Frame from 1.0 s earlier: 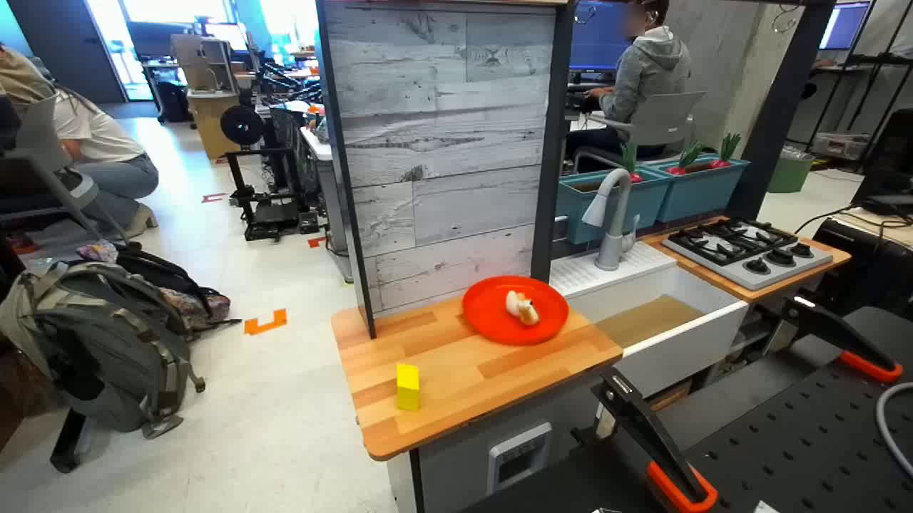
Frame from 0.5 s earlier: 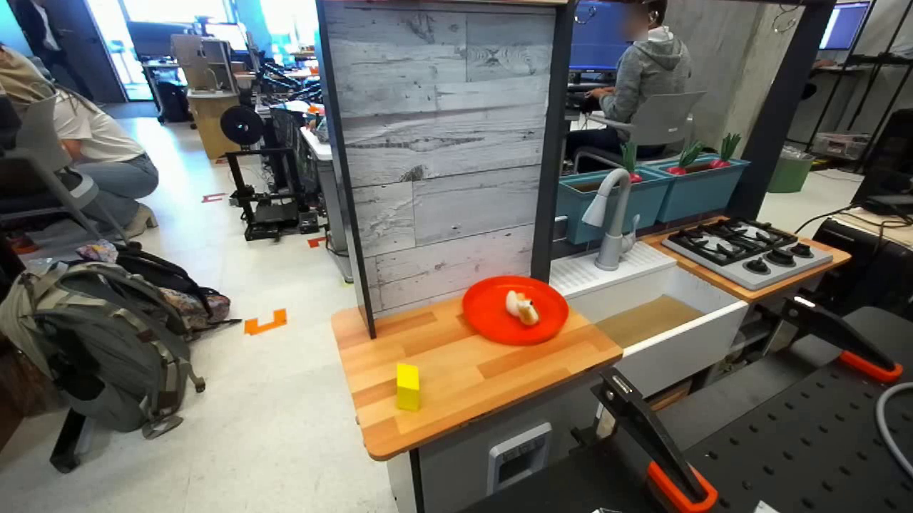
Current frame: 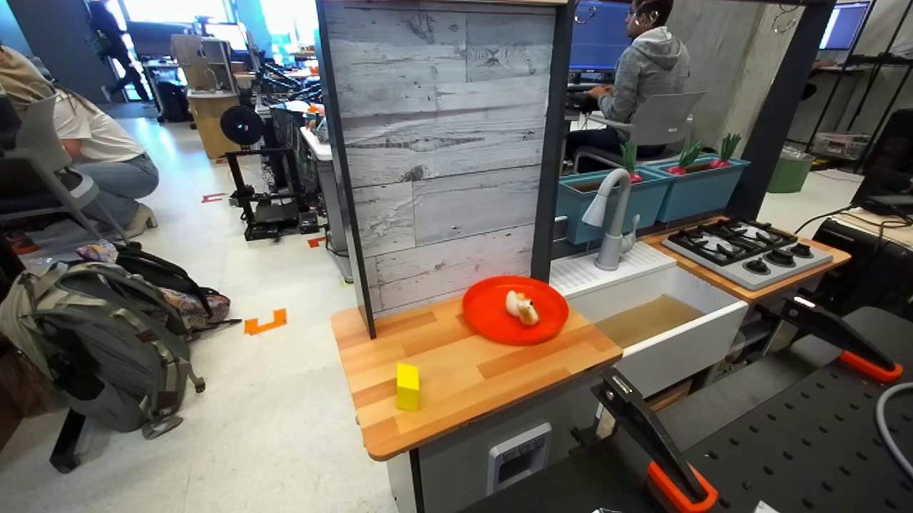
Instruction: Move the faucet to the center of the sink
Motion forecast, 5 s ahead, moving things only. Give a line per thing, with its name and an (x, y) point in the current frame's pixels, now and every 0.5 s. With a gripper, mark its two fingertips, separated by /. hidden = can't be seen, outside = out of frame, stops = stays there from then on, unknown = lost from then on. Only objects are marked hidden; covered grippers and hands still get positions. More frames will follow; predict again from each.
gripper: outside (744, 53)/(667, 23) (655, 127)/(599, 100) (633, 163)/(586, 138) (624, 188)/(580, 165) (620, 194)/(579, 171) (608, 195)/(591, 186) (614, 196)/(602, 191) (627, 196)/(614, 192) (646, 197)/(633, 195) (662, 195)/(649, 196)

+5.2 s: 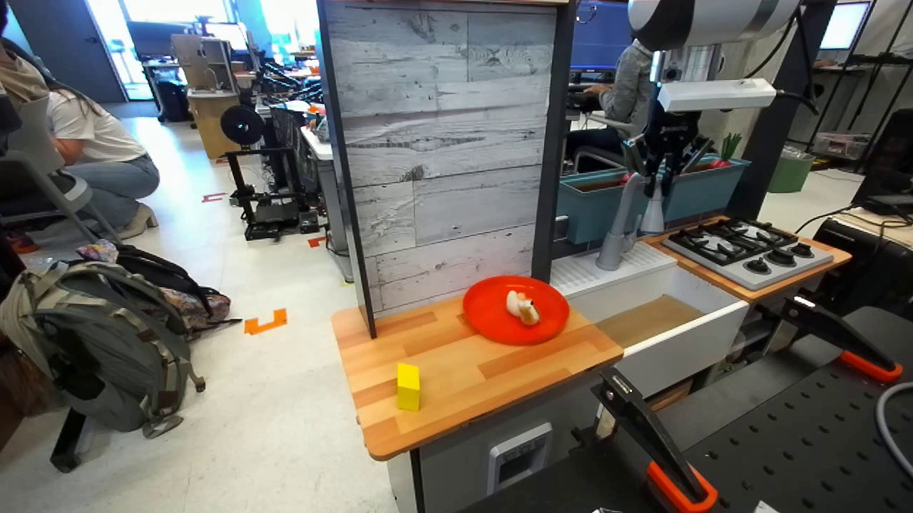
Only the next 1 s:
gripper: (665, 195)/(651, 196) (692, 190)/(651, 195) (698, 176)/(649, 178)

